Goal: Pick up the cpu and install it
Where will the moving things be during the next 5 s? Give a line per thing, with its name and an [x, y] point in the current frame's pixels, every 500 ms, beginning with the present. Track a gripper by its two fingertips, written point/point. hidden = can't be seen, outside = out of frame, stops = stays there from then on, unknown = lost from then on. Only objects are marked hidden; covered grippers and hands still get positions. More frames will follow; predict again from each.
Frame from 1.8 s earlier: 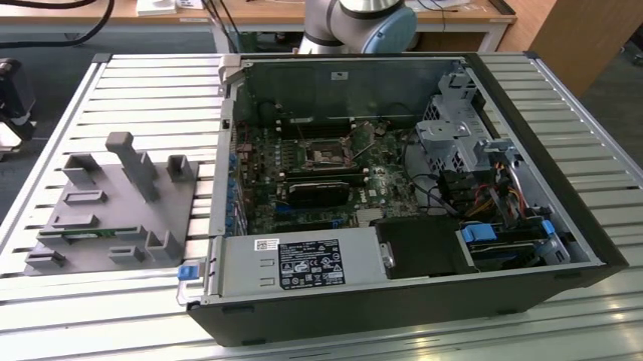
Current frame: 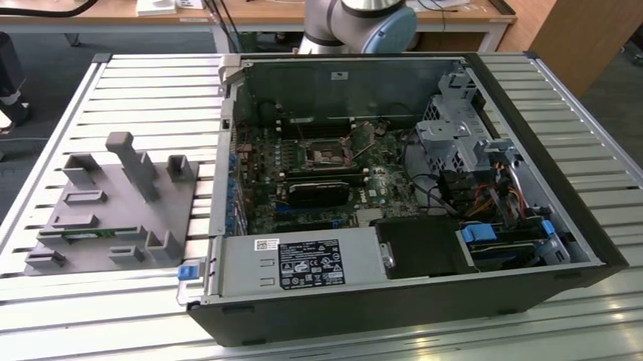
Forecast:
square silver CPU: [0, 119] [5, 118] [11, 116] [16, 114] [22, 112] [27, 111] [32, 111] [37, 111] [42, 110] [49, 110] [55, 110]
gripper: [24, 130]/outside [36, 129]/outside [46, 127]/[6, 128] [48, 124]/[7, 125] [53, 123]/[12, 124] [58, 123]/[17, 124] [62, 123]/[22, 124] [67, 123]/[27, 124] [73, 122]/[33, 123] [78, 122]/[38, 123] [83, 122]/[44, 123]

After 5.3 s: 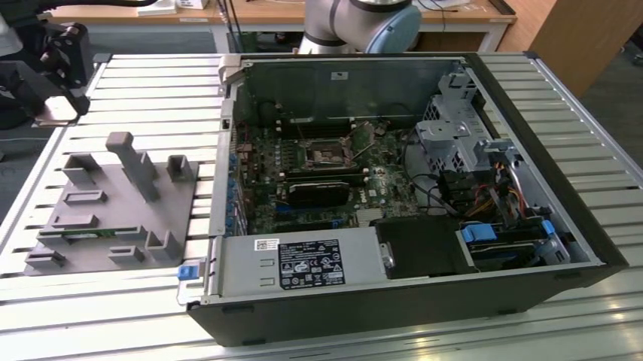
square silver CPU: [58, 110] [63, 110] [68, 109] [73, 109] [77, 109] [84, 109] [91, 108] [99, 108] [108, 108] [117, 107] [127, 107]
gripper: [86, 122]/[47, 123] [91, 122]/[52, 123] [97, 121]/[58, 122] [101, 121]/[62, 122] [105, 121]/[66, 122] [111, 121]/[72, 122] [117, 121]/[79, 121] [126, 120]/[87, 121] [134, 120]/[96, 121] [144, 119]/[106, 120] [153, 119]/[115, 120]

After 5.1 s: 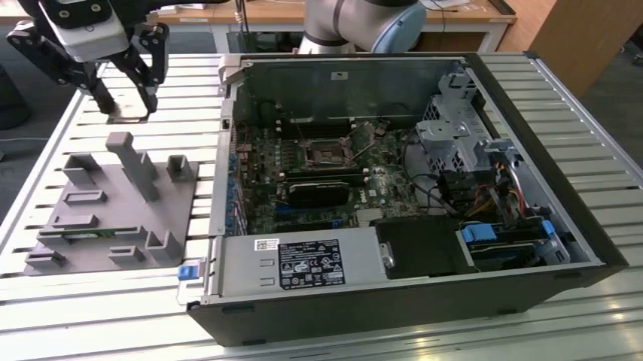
square silver CPU: [129, 107] [137, 107] [146, 106] [154, 106] [161, 106] [168, 105] [175, 105] [182, 104] [189, 103] [196, 103] [202, 103]
gripper: [155, 119]/[117, 120] [163, 118]/[125, 119] [171, 118]/[134, 119] [179, 117]/[141, 118] [186, 116]/[149, 117] [192, 116]/[156, 117] [199, 115]/[163, 116] [206, 115]/[169, 115] [212, 114]/[176, 115] [219, 113]/[183, 114] [225, 112]/[189, 113]

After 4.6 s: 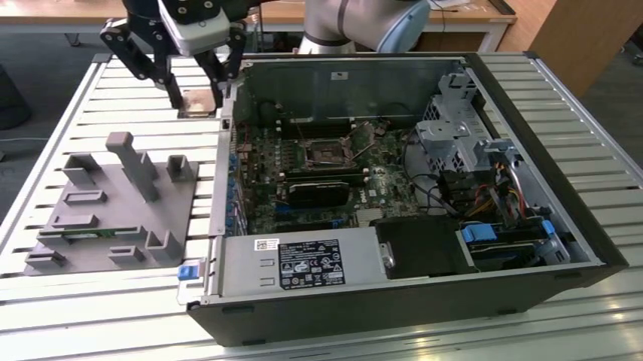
square silver CPU: [197, 103] [203, 103] [209, 102] [215, 102] [221, 101] [227, 100] [233, 100] [240, 99] [249, 96] [257, 94] [264, 91]
gripper: [220, 113]/[184, 114] [226, 112]/[190, 113] [232, 112]/[196, 112] [237, 111]/[202, 112] [242, 111]/[207, 112] [248, 111]/[212, 111] [254, 110]/[219, 110] [261, 108]/[227, 108] [270, 106]/[235, 107] [276, 103]/[243, 104] [284, 99]/[251, 100]

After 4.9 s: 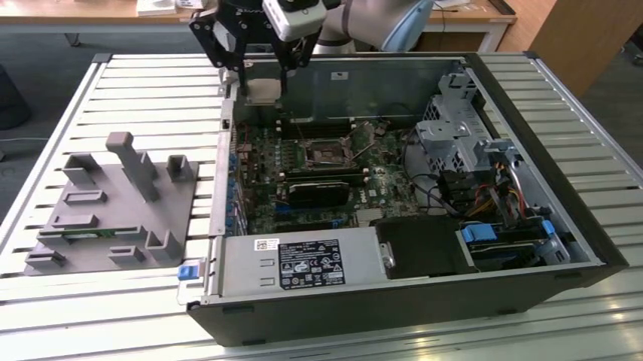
square silver CPU: [263, 91] [270, 87] [276, 84] [282, 81] [291, 77] [301, 73] [310, 70] [319, 70] [328, 70] [335, 70] [335, 70]
gripper: [283, 100]/[250, 100] [288, 96]/[256, 96] [294, 92]/[261, 93] [300, 88]/[268, 89] [309, 85]/[277, 85] [317, 81]/[286, 82] [326, 80]/[296, 80] [336, 80]/[306, 80] [344, 79]/[314, 79] [349, 79]/[320, 79] [350, 79]/[320, 79]

